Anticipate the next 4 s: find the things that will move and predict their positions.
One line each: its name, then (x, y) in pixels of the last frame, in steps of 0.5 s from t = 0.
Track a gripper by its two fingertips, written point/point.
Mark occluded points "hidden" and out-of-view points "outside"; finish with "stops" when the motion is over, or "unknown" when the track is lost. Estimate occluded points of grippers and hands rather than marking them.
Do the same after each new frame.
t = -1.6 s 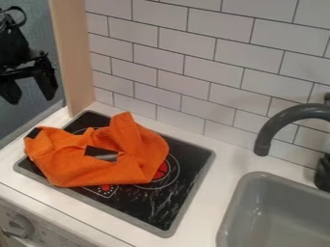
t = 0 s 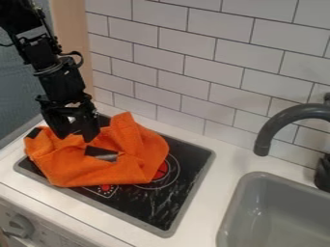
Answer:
orange cloth: (98, 154) (98, 154) (98, 154) (98, 154) (98, 156) (98, 159) (97, 163) stops
black robot gripper: (61, 137)/(90, 141) (62, 146)/(87, 150) (67, 151)/(86, 155) (74, 153)/(85, 158) (77, 157)/(82, 160) (72, 173)/(77, 176) (59, 196)/(63, 198) (53, 205)/(58, 209) (52, 203)/(61, 211)

